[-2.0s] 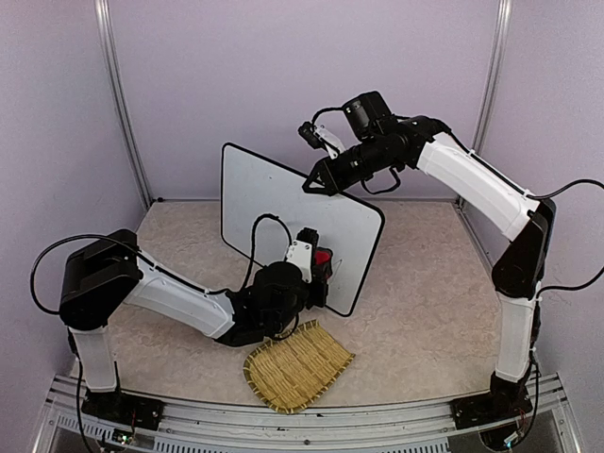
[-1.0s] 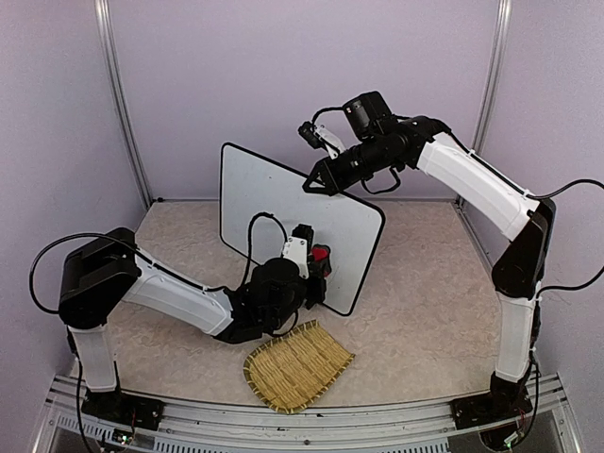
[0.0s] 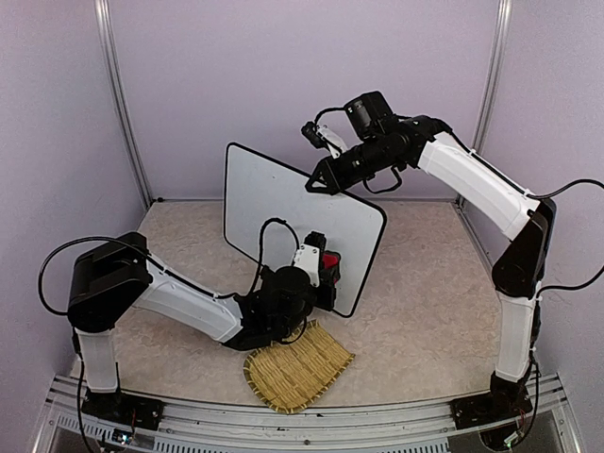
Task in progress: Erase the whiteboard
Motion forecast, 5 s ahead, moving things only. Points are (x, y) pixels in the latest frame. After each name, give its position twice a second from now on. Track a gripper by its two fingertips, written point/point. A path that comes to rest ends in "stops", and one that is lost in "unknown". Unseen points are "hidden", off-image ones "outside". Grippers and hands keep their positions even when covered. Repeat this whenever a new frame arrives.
red and black eraser: (329, 267) (325, 268) (318, 268) (309, 267) (303, 269) (312, 277) (318, 280) (312, 278) (306, 276) (331, 280) (332, 280)
robot's left gripper: (327, 264)/(335, 266) (336, 266)/(344, 268) (315, 265)/(323, 266) (302, 264)/(309, 265) (298, 267)/(306, 268) (308, 276)/(315, 277) (323, 281)/(330, 283) (301, 274)/(308, 274) (307, 277)/(314, 278) (338, 279)/(344, 281) (329, 276)/(335, 278)

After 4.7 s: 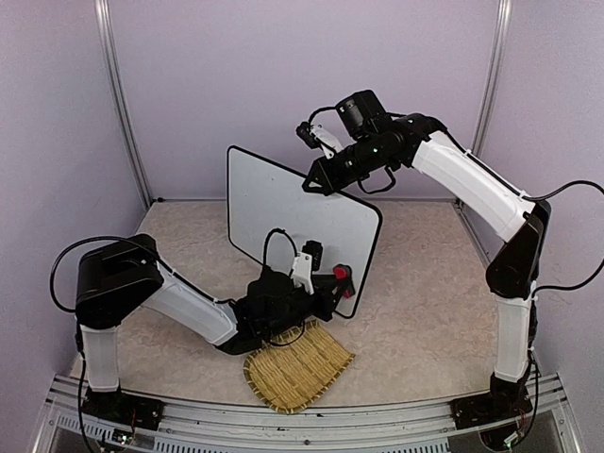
red and black eraser: (343, 281) (321, 279) (316, 282) (341, 291) (338, 289) (322, 291) (321, 290) (329, 289) (337, 292) (329, 285) (289, 237)
robot's left gripper: (340, 277)/(346, 280) (303, 275)/(310, 276) (307, 276)/(314, 277) (345, 288)/(351, 290) (336, 286)/(342, 288) (311, 286)/(317, 287) (313, 287)/(319, 288) (327, 282)/(334, 284) (336, 295)/(342, 297) (325, 279)/(331, 281) (278, 212)/(285, 213)

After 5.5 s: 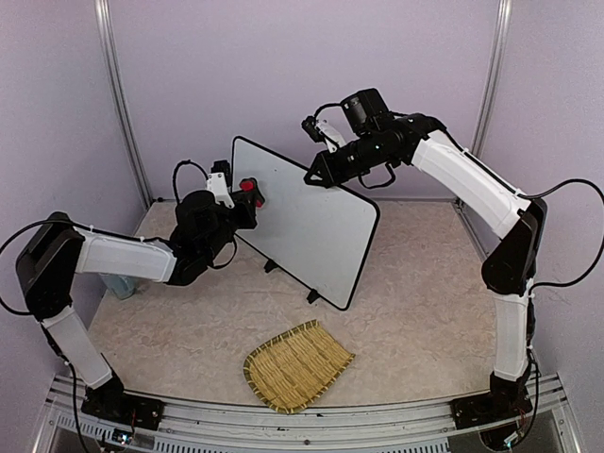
black-framed whiteboard: (301, 222) (304, 225) (308, 228) (310, 229) (310, 229) (311, 229) (312, 229) (317, 229) (322, 228) (325, 229) (329, 232)
red and black eraser: (252, 193) (229, 214) (218, 238) (224, 263) (231, 267) stops
robot's left gripper: (248, 192)/(255, 192) (219, 205)/(226, 204) (211, 238)/(221, 236) (215, 266)/(228, 264) (209, 267)/(237, 263) (207, 270)/(239, 265) (211, 235)/(244, 227) (219, 253)/(252, 248) (228, 265)/(262, 265) (234, 263)/(266, 264) (235, 272)/(265, 275)
robot's right gripper: (307, 182)/(308, 181) (310, 184)/(311, 184) (316, 186)/(316, 186) (316, 187)/(317, 186) (317, 187)/(318, 186) (317, 187)/(318, 187) (319, 187)/(322, 186) (329, 186)/(340, 183) (333, 187)/(348, 183) (336, 189)/(356, 183) (338, 185)/(362, 178)

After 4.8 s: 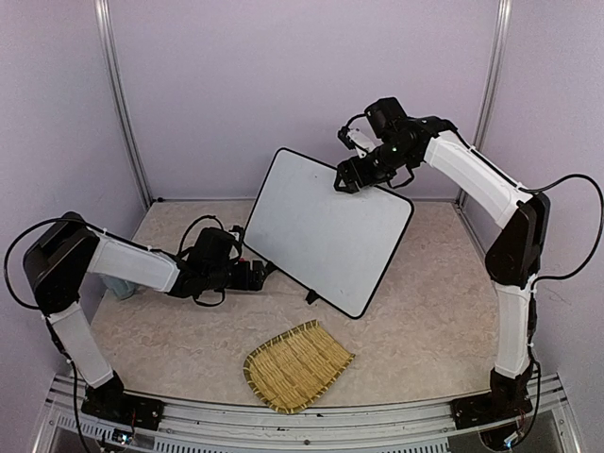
black-framed whiteboard: (327, 231) (330, 232) (333, 232) (333, 232) (331, 232) (328, 228) (317, 214) (313, 206) stops
robot's left gripper: (235, 271)/(266, 273) (243, 263)/(270, 269) (253, 260)/(275, 269) (262, 262)/(278, 271) (271, 264)/(275, 266) (272, 267)/(276, 268) (281, 264)/(285, 264) (283, 264)/(289, 263) (279, 272)/(294, 270) (258, 258)/(295, 253) (182, 237)/(220, 231)
robot's right gripper: (337, 187)/(360, 179) (338, 184)/(363, 177) (344, 178)/(370, 172) (344, 183)/(371, 176) (346, 179)/(375, 173) (355, 184)/(388, 178) (373, 206)/(408, 202) (379, 209)/(414, 205) (380, 210)/(415, 207) (392, 233)/(426, 227) (423, 237)/(459, 229)

